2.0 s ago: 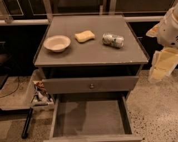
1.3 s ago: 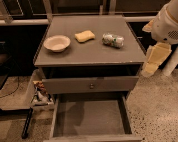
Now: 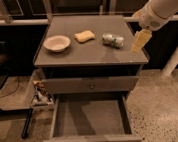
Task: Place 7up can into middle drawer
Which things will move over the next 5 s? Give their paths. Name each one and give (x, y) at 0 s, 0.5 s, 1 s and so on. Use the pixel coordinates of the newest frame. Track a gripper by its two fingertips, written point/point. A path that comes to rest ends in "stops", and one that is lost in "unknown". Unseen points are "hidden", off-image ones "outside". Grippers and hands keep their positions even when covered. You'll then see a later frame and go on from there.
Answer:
silver-green 7up can: (113, 40) (113, 40) (113, 40) (113, 40) (113, 40) (113, 40) (113, 40) (112, 41) (111, 41) (111, 40) (111, 44)
robot gripper with yellow fingers: (133, 54)/(133, 16) (129, 52)/(132, 17) (123, 50)/(130, 19) (119, 50)/(128, 23) (117, 50)/(126, 26) (113, 51)/(122, 28) (111, 50)/(118, 32) (111, 47)/(114, 36) (112, 45)/(113, 37) (112, 44)/(114, 35) (112, 48)/(114, 38)

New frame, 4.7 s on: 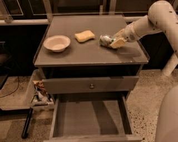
silver-green 7up can: (110, 42) (111, 45) (115, 51) (120, 61) (127, 76) (127, 72) (122, 80) (116, 91) (113, 96) (111, 99) (107, 102)
robot gripper with yellow fingers: (111, 46)/(113, 36) (113, 49)/(114, 38) (117, 56)/(118, 44) (123, 67)/(123, 53) (130, 82)/(129, 67) (129, 79)/(129, 65) (124, 86)/(124, 73) (118, 96)/(118, 84) (115, 101)/(115, 89) (112, 104)/(113, 92) (109, 107)/(110, 96)

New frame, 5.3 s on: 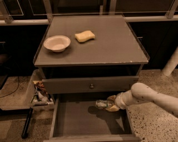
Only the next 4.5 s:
silver-green 7up can: (105, 105) (101, 108) (99, 111) (98, 112) (98, 113) (98, 115) (100, 114) (99, 116) stops
robot gripper with yellow fingers: (106, 109)/(107, 99) (102, 113)/(104, 102) (100, 115)/(102, 105) (99, 116)/(101, 106) (99, 118)/(101, 108) (99, 121)/(101, 107) (101, 127)/(103, 102) (107, 127)/(108, 99) (115, 127)/(115, 96) (121, 127)/(120, 93)

